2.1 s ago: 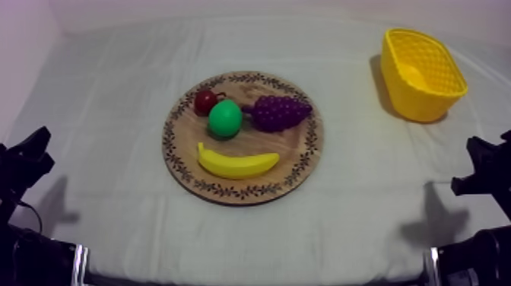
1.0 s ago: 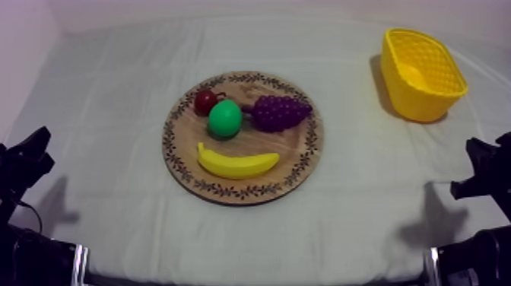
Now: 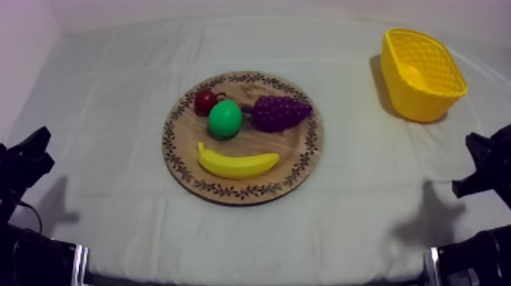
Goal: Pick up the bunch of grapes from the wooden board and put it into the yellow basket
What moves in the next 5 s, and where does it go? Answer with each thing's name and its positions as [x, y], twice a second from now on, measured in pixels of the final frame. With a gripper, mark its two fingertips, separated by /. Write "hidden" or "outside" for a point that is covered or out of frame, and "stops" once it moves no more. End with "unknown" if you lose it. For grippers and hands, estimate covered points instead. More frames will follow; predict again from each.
robot's right gripper: [474, 145]/[475, 145] [473, 92]/[474, 91] [437, 42]/[438, 41] [416, 8]/[417, 7] [403, 0]/outside [392, 14]/[392, 14] [368, 20]/[368, 19] [334, 15]/[334, 14] [299, 31]/[299, 30] [291, 38]/[292, 37] [290, 43]/[291, 41]

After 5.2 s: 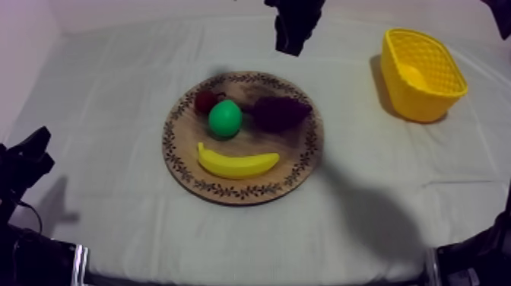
purple bunch of grapes: [278, 113] [278, 113] [278, 113] [278, 113] [278, 113] [278, 113] [277, 112] [281, 100] [294, 71] [319, 34] [362, 3]
robot's right gripper: [288, 47]/[293, 36] [290, 67]/[300, 35] [289, 83]/[299, 45] [285, 104]/[293, 68] [283, 114]/[291, 80] [283, 120]/[291, 88] [281, 118]/[286, 95] [287, 109]/[292, 87] [297, 78]/[304, 56] [323, 43]/[333, 22] [362, 8]/outside

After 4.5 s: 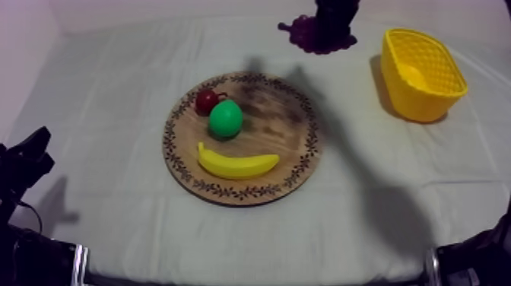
purple bunch of grapes: [319, 34] [362, 3] [415, 0] [438, 14] [435, 34] [429, 57] [414, 79] stops
robot's right gripper: [323, 43]/[333, 22] [362, 8]/outside outside [434, 14]/[458, 11] [432, 41]/[456, 39] [424, 54]/[447, 52] [419, 60]/[448, 55] [430, 52]/[454, 49] [446, 45]/[463, 43] [466, 52]/[477, 50] [484, 63]/[490, 63]

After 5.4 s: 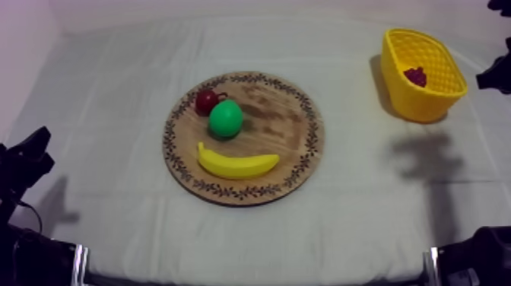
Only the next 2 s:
robot's right gripper: [495, 81]/[496, 81] [498, 115]/[499, 115] [488, 137]/[489, 137] [475, 151]/[476, 151] [476, 150]/[477, 149]

